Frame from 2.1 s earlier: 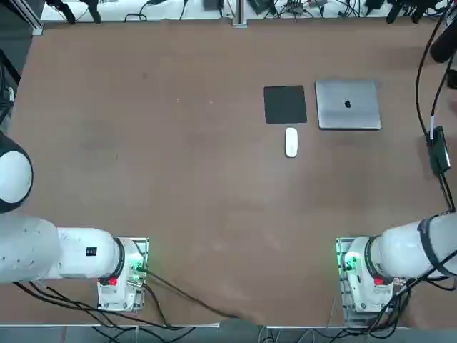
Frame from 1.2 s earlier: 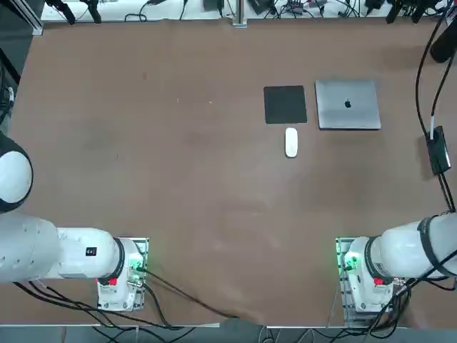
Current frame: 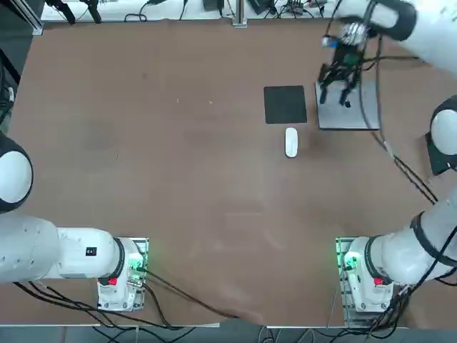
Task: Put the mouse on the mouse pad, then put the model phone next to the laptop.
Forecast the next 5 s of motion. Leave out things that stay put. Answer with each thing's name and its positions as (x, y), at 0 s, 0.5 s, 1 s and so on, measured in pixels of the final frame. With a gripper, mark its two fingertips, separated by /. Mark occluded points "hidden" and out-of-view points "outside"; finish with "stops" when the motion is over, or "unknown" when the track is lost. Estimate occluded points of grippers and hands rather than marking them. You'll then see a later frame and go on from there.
white computer mouse: (291, 142) (291, 142) (291, 142) (291, 142) (291, 142) (291, 142) (291, 142) (291, 142) (291, 142) (291, 141) (291, 129)
right gripper: (322, 102)/(342, 104) (293, 125)/(311, 128) (290, 130)/(308, 133) (287, 135)/(304, 137) (284, 139)/(301, 141) (284, 139)/(301, 141) (284, 139)/(301, 142) (283, 139)/(300, 141) (283, 139)/(300, 142) (282, 140)/(299, 143) (283, 127)/(299, 130)

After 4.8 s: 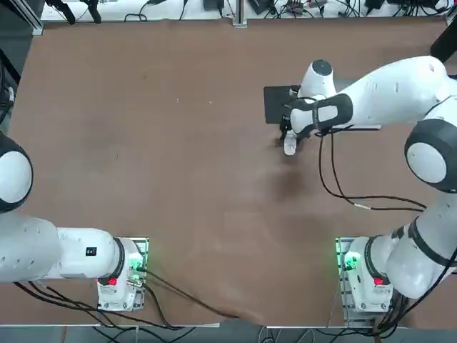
white computer mouse: (290, 141) (291, 116) (293, 106) (293, 101) (290, 95) (288, 97) stops
right gripper: (282, 140)/(298, 143) (285, 114)/(300, 117) (286, 101)/(301, 103) (285, 95)/(301, 96) (282, 89)/(298, 90) (280, 91)/(296, 91) (298, 78)/(315, 80) (315, 65)/(334, 68) (333, 51)/(353, 56) (384, 69)/(404, 74) (424, 91)/(443, 97)

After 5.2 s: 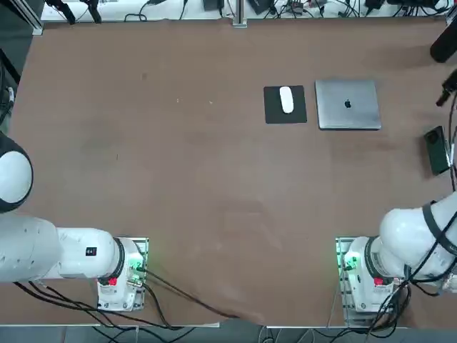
dark green model phone: (438, 150) (438, 150) (438, 150) (438, 150) (438, 150) (439, 150) (438, 146) (431, 122) (410, 104) (398, 98) (395, 100)
right gripper: (438, 105)/(456, 111) (441, 127)/(456, 134) (443, 149)/(456, 156) (435, 146)/(452, 156) (433, 144)/(450, 157) (434, 146)/(445, 154) (432, 141)/(443, 148) (425, 115)/(436, 122) (404, 96)/(415, 103) (393, 91)/(403, 99) (391, 93)/(401, 100)

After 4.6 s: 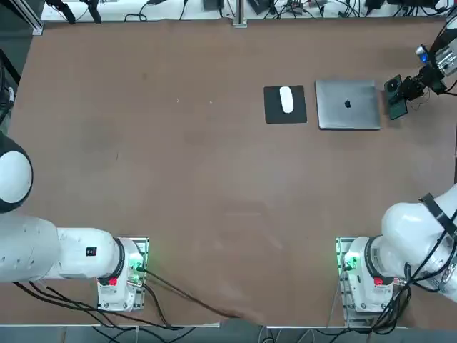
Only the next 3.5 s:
dark green model phone: (396, 97) (395, 101) (394, 104) (393, 106) stops
right gripper: (391, 91)/(401, 98) (391, 94)/(401, 101) (391, 96)/(401, 104) (397, 92)/(408, 97) (410, 79)/(424, 82) (422, 66)/(439, 67) (405, 49)/(423, 49) (377, 31)/(397, 31)

